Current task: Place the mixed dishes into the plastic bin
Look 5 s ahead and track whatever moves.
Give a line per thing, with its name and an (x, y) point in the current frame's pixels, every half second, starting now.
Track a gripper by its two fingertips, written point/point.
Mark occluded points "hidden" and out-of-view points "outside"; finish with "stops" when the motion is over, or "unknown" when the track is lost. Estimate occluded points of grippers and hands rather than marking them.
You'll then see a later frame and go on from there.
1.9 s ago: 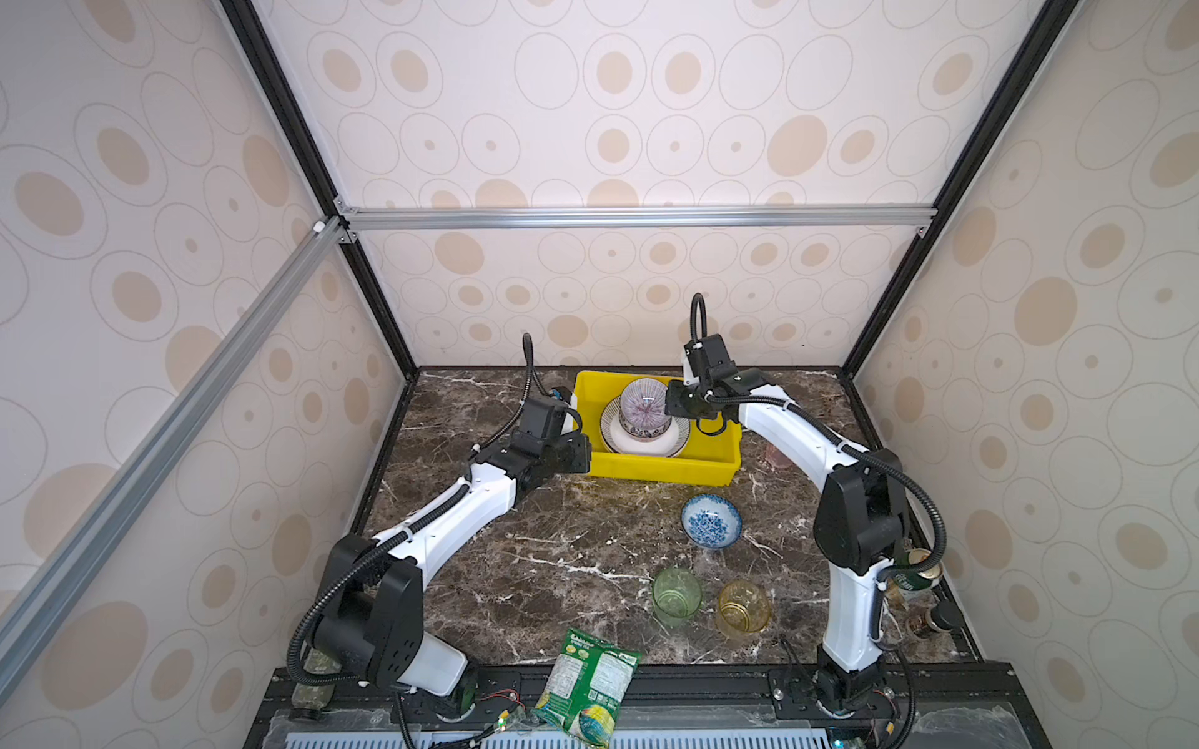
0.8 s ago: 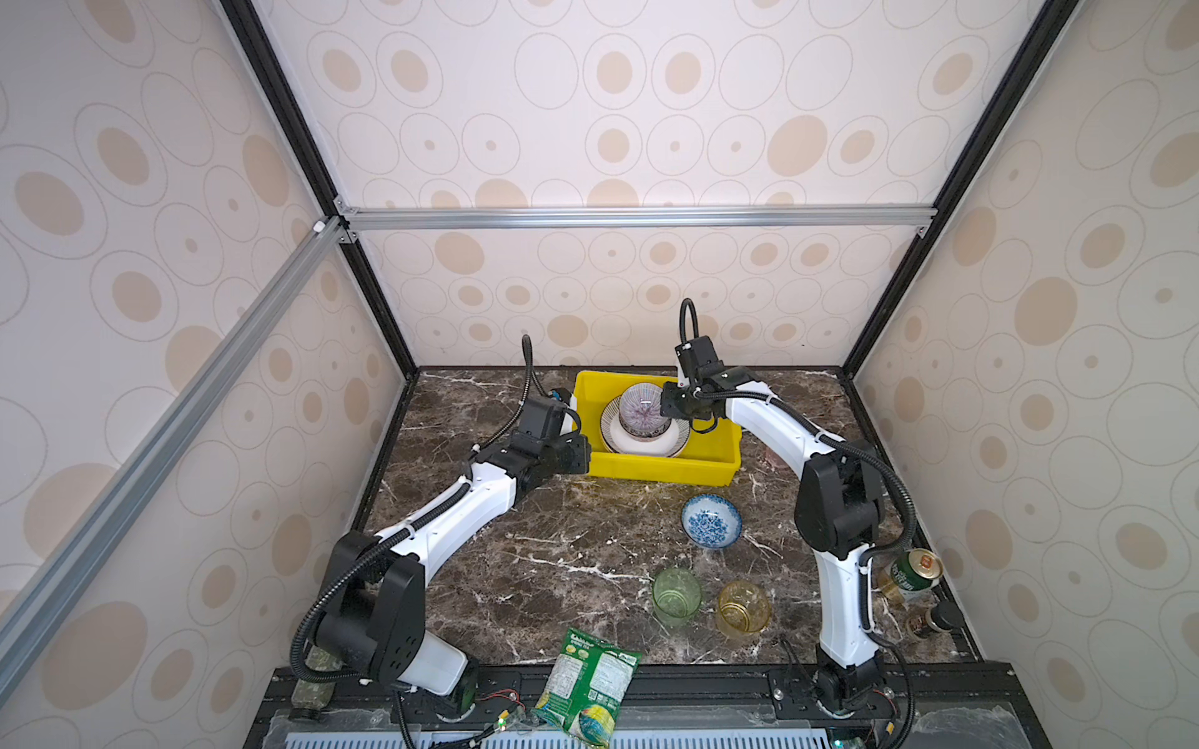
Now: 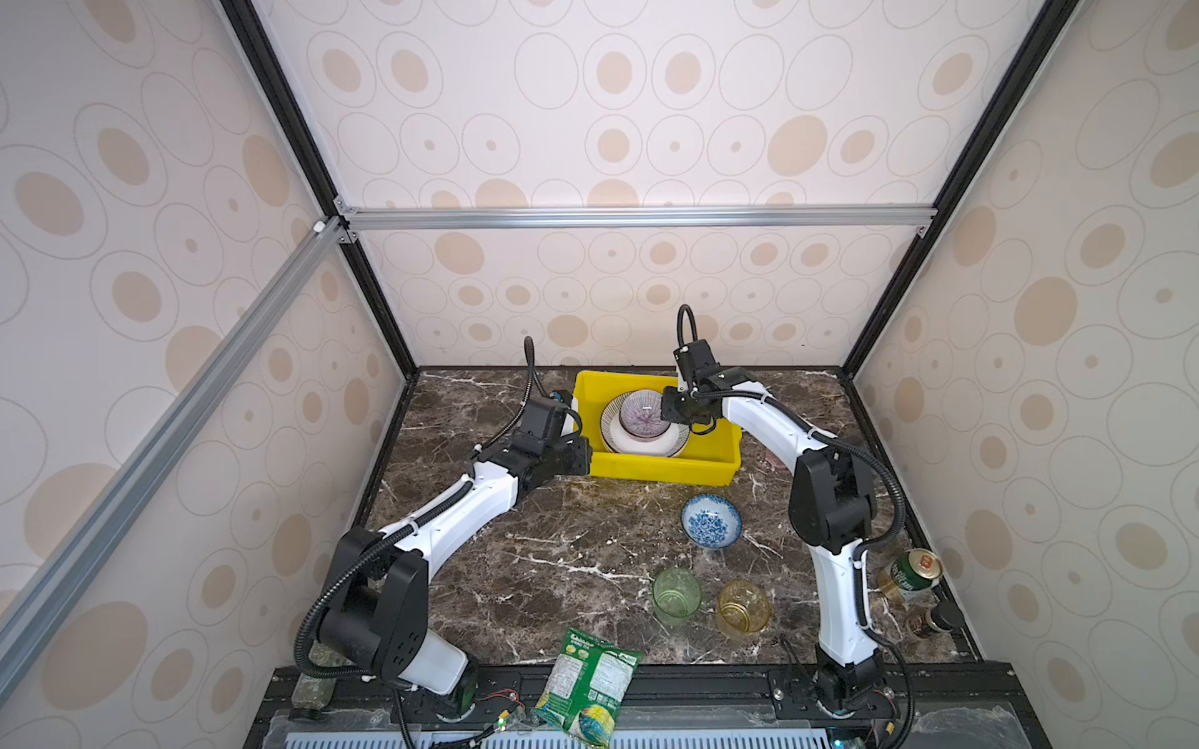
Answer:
robot's left gripper: (583, 452)/(591, 452) (582, 452)/(591, 452) (580, 455)/(590, 455) (576, 458)/(586, 457) (571, 452)/(583, 452) (565, 434)/(578, 434) (562, 434)/(576, 434) (588, 448)/(602, 450) (623, 460)/(637, 465) (653, 490)/(667, 496) (669, 508)/(684, 514)
robot's right gripper: (666, 408)/(667, 408) (666, 411)/(667, 411) (665, 412)/(667, 413) (661, 409)/(667, 411) (661, 406)/(669, 409) (671, 387)/(681, 390) (689, 414)/(704, 415) (707, 444)/(724, 444) (721, 469)/(739, 470) (733, 478)/(755, 481) (748, 483)/(772, 488)

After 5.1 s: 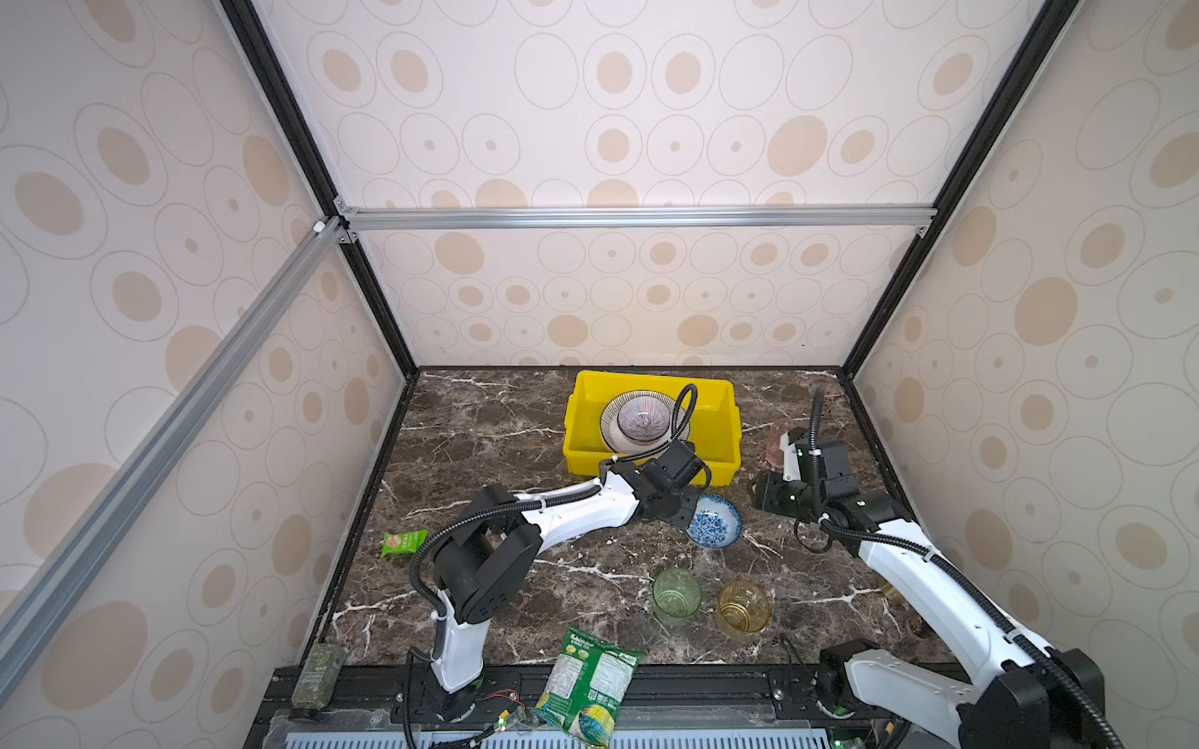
blue and white floral bowl: (710, 521) (710, 521) (711, 521) (713, 521) (712, 518) (702, 500) (681, 472) (656, 444) (644, 423) (648, 406) (645, 405)
robot's left gripper: (674, 506)/(689, 511) (684, 506)/(699, 511) (685, 510)/(697, 515) (687, 512)/(690, 513) (688, 508)/(690, 509) (678, 487)/(680, 488) (653, 456)/(655, 456) (627, 436)/(629, 436) (617, 417)/(619, 417) (623, 399)/(625, 400) (620, 398)/(622, 398)

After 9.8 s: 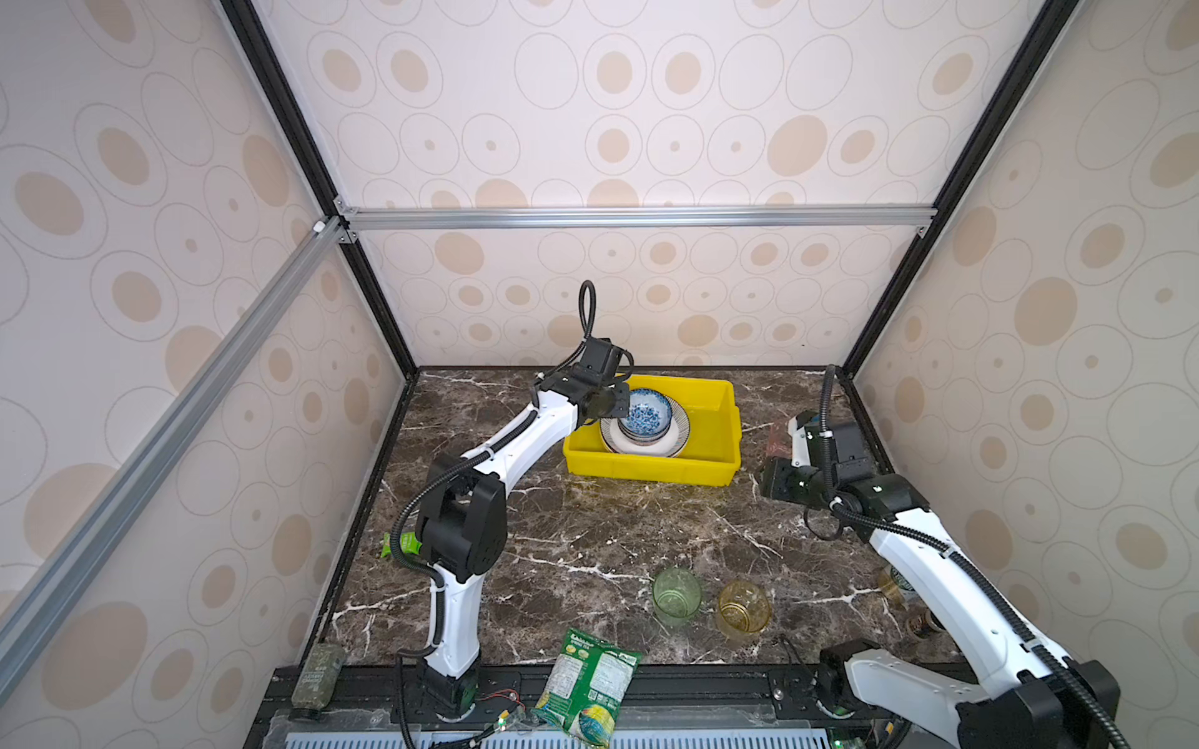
pink translucent cup: (785, 446) (785, 446) (785, 446) (785, 446) (785, 446) (785, 446) (785, 446) (785, 446) (780, 449) (764, 440) (746, 429)
robot's left gripper: (610, 401)/(617, 401) (603, 406)/(611, 406) (592, 414)/(602, 415) (576, 425)/(587, 426) (573, 429)/(584, 430) (571, 428)/(583, 429) (569, 428)/(580, 428) stops
robot's right gripper: (757, 470)/(783, 475) (761, 470)/(787, 475) (765, 460)/(792, 465) (784, 449)/(809, 457) (813, 444)/(835, 456) (812, 433)/(831, 445) (808, 429)/(824, 439) (808, 437)/(816, 442) (809, 443)/(810, 444) (799, 428)/(800, 429) (777, 416)/(778, 416)

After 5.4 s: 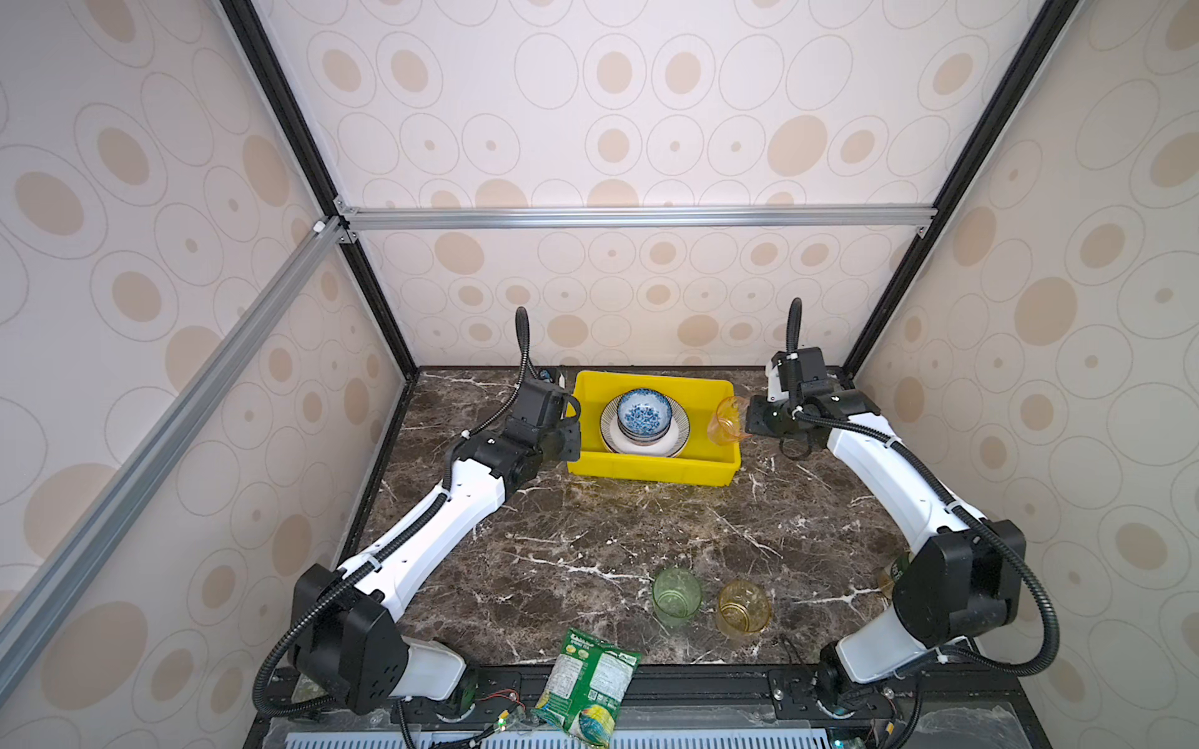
pink translucent cup: (731, 419) (718, 428) (708, 435) stops
robot's left gripper: (558, 430)/(571, 430) (558, 430)/(570, 431) (556, 433)/(569, 433) (556, 434)/(568, 435) (556, 434)/(568, 434) (555, 434)/(567, 434) (558, 437)/(572, 438) (564, 444)/(578, 446) (586, 472)/(601, 476) (610, 496)/(627, 504) (631, 527)/(648, 538)
robot's right gripper: (753, 416)/(754, 416) (734, 422)/(735, 422) (730, 426)/(731, 426) (730, 430)/(730, 430) (720, 434)/(721, 434) (721, 438)/(721, 438) (720, 438)/(725, 438) (724, 426)/(737, 426) (732, 437)/(749, 437) (740, 452)/(759, 453) (739, 455)/(760, 456)

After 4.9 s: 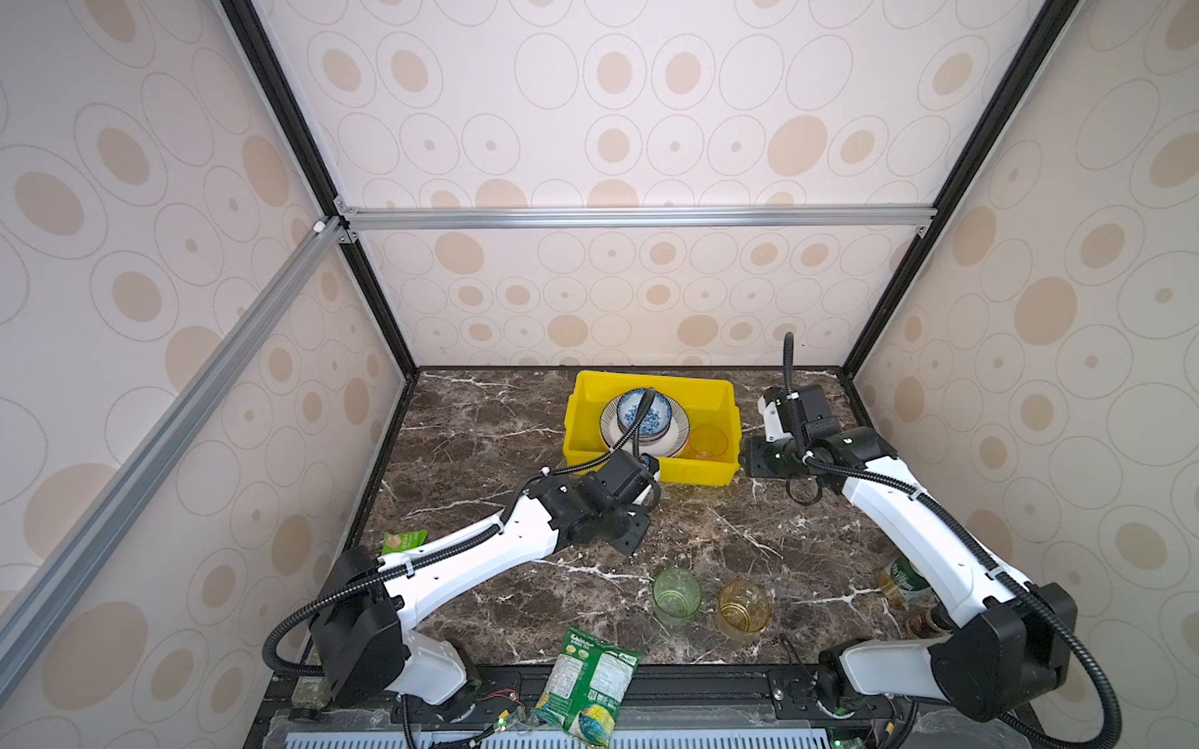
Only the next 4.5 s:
green translucent cup: (676, 595) (676, 595) (676, 595) (676, 595) (676, 595) (678, 551) (680, 507) (691, 472) (698, 448) (700, 432)
robot's left gripper: (627, 521)/(644, 533) (643, 552)/(660, 566) (650, 571)/(666, 586) (656, 580)/(665, 588) (661, 575)/(663, 576) (664, 535)/(665, 536) (662, 492)/(664, 493) (671, 457)/(673, 458) (679, 435)/(681, 436) (682, 418)/(683, 419)
robot's right gripper: (739, 455)/(760, 456) (741, 456)/(762, 457) (744, 458)/(766, 459) (745, 459)/(767, 460) (750, 460)/(772, 461) (758, 463)/(781, 465) stops

